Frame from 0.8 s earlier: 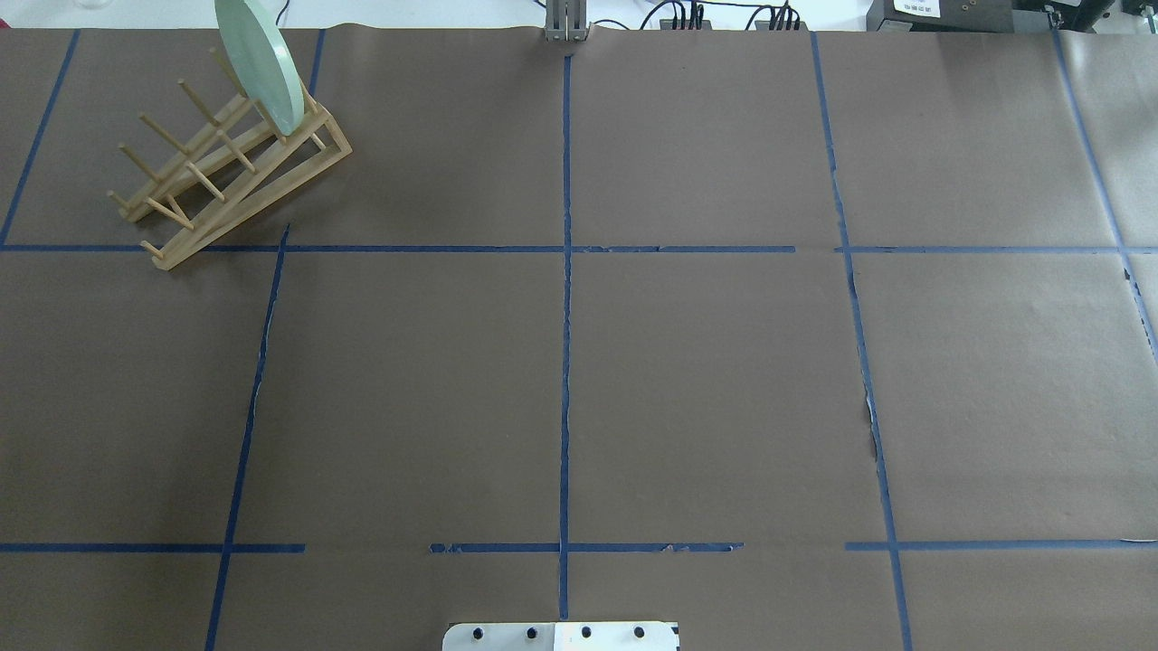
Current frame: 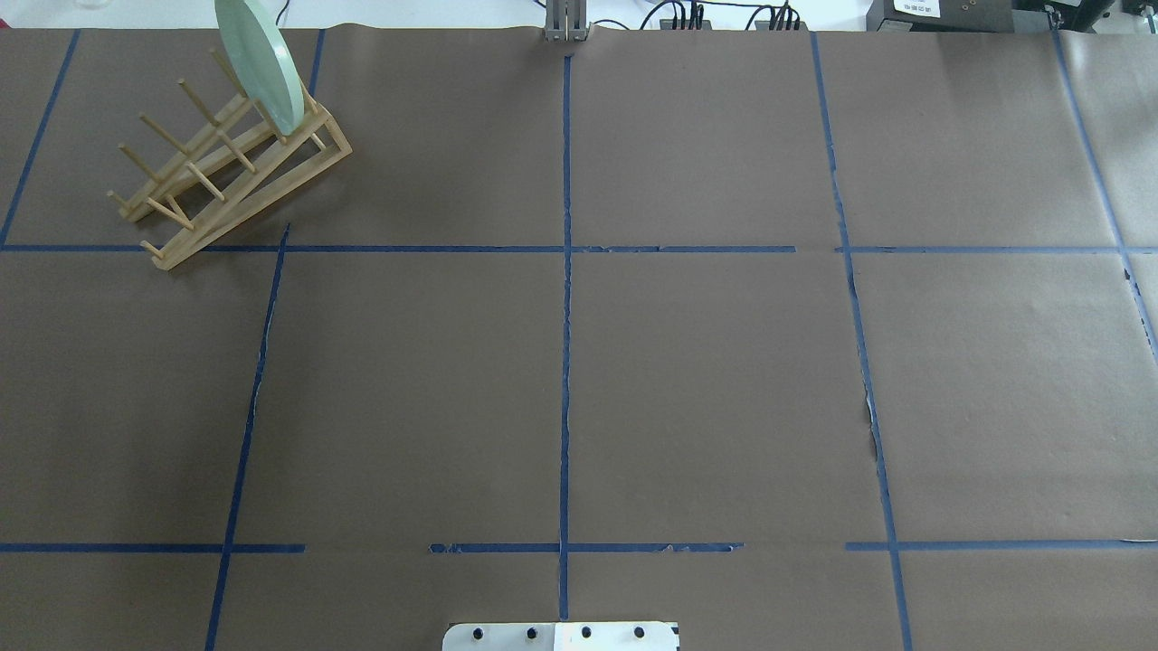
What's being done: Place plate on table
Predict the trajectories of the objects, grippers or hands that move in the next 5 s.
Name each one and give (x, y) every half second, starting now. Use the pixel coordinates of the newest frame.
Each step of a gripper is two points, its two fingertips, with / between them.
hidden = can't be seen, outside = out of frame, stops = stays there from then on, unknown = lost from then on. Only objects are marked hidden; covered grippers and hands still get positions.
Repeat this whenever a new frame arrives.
pale green plate: (261, 60) (261, 60) (261, 60) (261, 60) (261, 60) (261, 60) (261, 60) (261, 60) (268, 42) (281, 21) (349, 87)
robot's left gripper: outside outside (5, 97)/(56, 71) (37, 55)/(103, 28) (91, 27)/outside (127, 1)/outside (206, 39)/outside (239, 35)/(262, 2) outside outside (399, 17)/(401, 13)

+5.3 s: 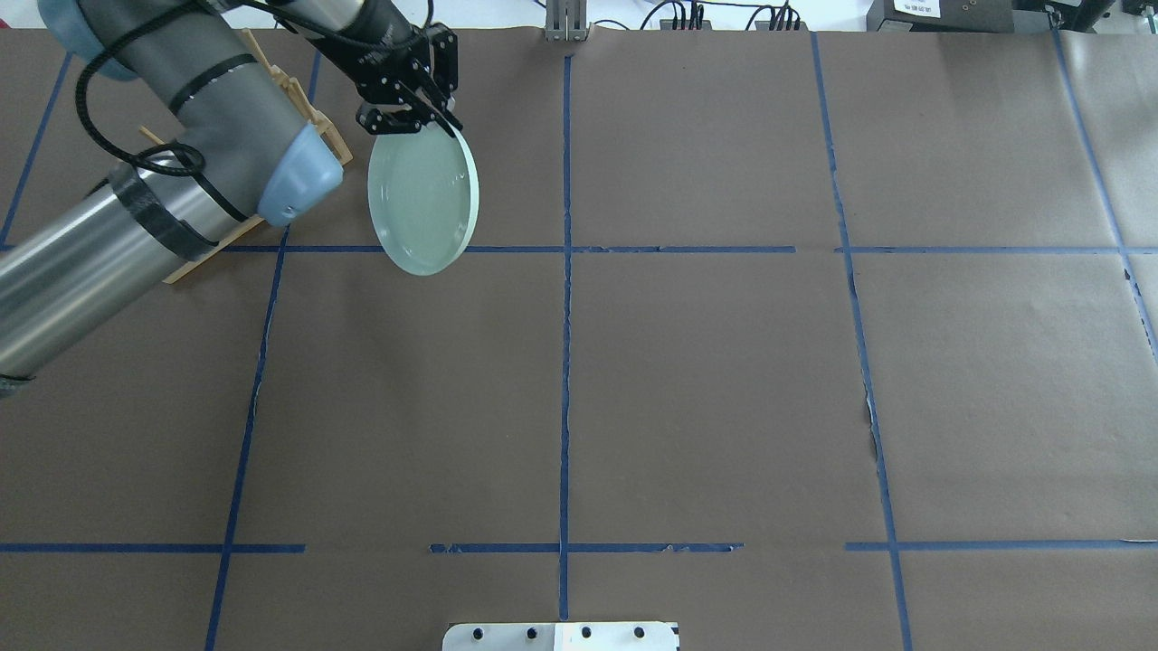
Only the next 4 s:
pale green plate: (423, 195) (405, 328) (402, 385) stops
robot's left gripper: (450, 129)/(453, 126) (454, 284)/(457, 282) (452, 380)/(472, 371) (379, 313)/(450, 289) (146, 172)/(221, 170) outside outside outside outside

